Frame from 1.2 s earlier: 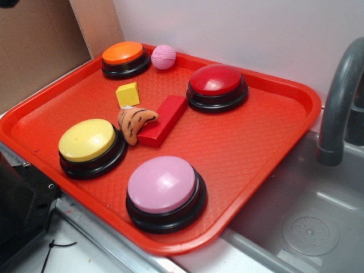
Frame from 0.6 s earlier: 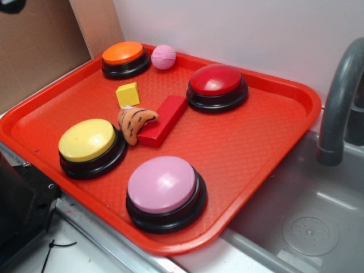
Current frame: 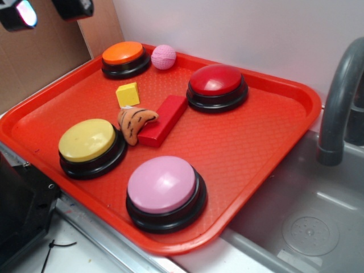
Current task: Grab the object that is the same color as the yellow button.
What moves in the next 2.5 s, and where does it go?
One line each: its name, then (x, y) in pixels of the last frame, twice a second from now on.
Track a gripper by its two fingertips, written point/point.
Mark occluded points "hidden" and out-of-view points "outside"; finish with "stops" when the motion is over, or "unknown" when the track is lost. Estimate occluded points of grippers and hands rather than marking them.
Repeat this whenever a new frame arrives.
yellow cube: (128, 95) (128, 95) (128, 95) (128, 95) (126, 96) (117, 74)
robot's right gripper: (37, 29)/(82, 19) (82, 66)/(122, 47) (105, 88)/(141, 69) (114, 102)/(149, 87) (119, 100)/(145, 88) (108, 73)/(137, 68)

